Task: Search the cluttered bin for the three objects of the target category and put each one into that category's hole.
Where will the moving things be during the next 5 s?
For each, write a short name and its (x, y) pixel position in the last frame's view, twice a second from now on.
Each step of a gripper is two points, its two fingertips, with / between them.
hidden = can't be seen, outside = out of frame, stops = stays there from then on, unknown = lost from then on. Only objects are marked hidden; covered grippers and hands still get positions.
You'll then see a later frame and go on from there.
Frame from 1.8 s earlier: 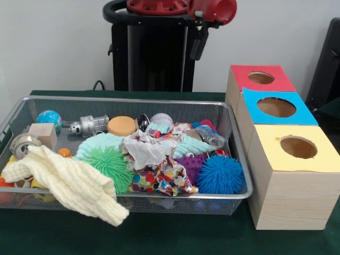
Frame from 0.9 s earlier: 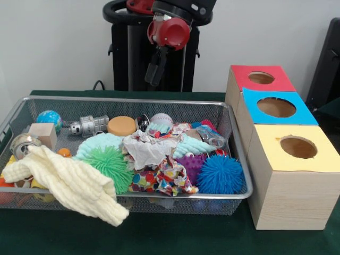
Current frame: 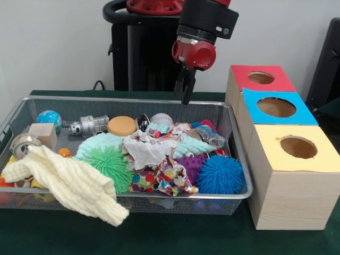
gripper: (181, 101)/(173, 96) (189, 105)/(181, 100) (197, 115)/(190, 109) (201, 121)/(195, 114) (200, 127)/(194, 120) (198, 129)/(191, 122) (200, 131)/(194, 124) (208, 133)/(201, 126) (215, 134)/(207, 127) (213, 136)/(205, 129) (214, 139)/(207, 133)

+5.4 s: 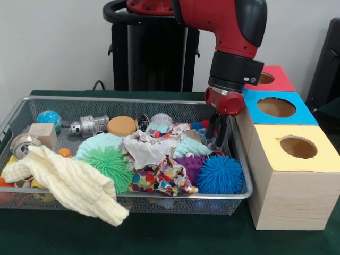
gripper: (215, 142)/(208, 136) (213, 141)/(211, 140) (211, 141)/(211, 141) (215, 143)/(209, 139) (216, 144)/(209, 138) (216, 146)/(209, 140) (215, 154)/(208, 147) (208, 151)/(208, 151) (198, 142)/(198, 142) (195, 125)/(195, 125) (188, 127)/(185, 119)

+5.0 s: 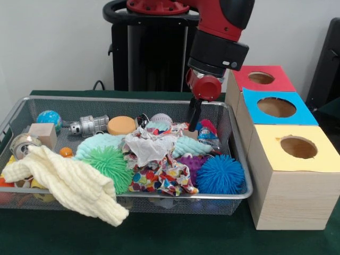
gripper: (189, 127)/(185, 119) (187, 127)/(183, 120) (182, 129)/(177, 122) (177, 119)/(166, 113) (156, 80)/(140, 78) (171, 69)/(149, 70) (200, 73)/(175, 78) (212, 86)/(188, 90) (248, 98)/(225, 102) (246, 104)/(225, 107) (213, 107)/(192, 109)

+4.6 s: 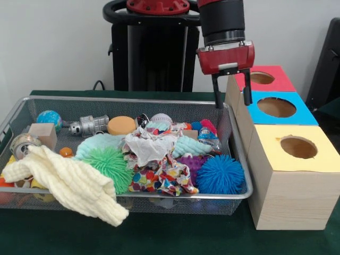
gripper: (243, 104)/(222, 107) (209, 108)/(188, 109) (189, 118)/(170, 118) (187, 127)/(169, 128) (183, 129)/(165, 130) (183, 130)/(166, 130) (185, 133)/(168, 132) (186, 134)/(168, 133) (186, 134)/(168, 132) (172, 125)/(154, 123) (149, 110)/(130, 107)

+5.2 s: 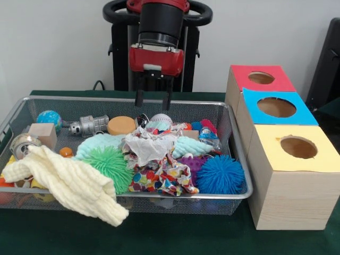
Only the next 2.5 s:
gripper: (159, 108)/(139, 105) (191, 114)/(171, 112) (200, 121)/(181, 118) (204, 129)/(186, 127) (203, 133)/(186, 130) (201, 136)/(183, 132)

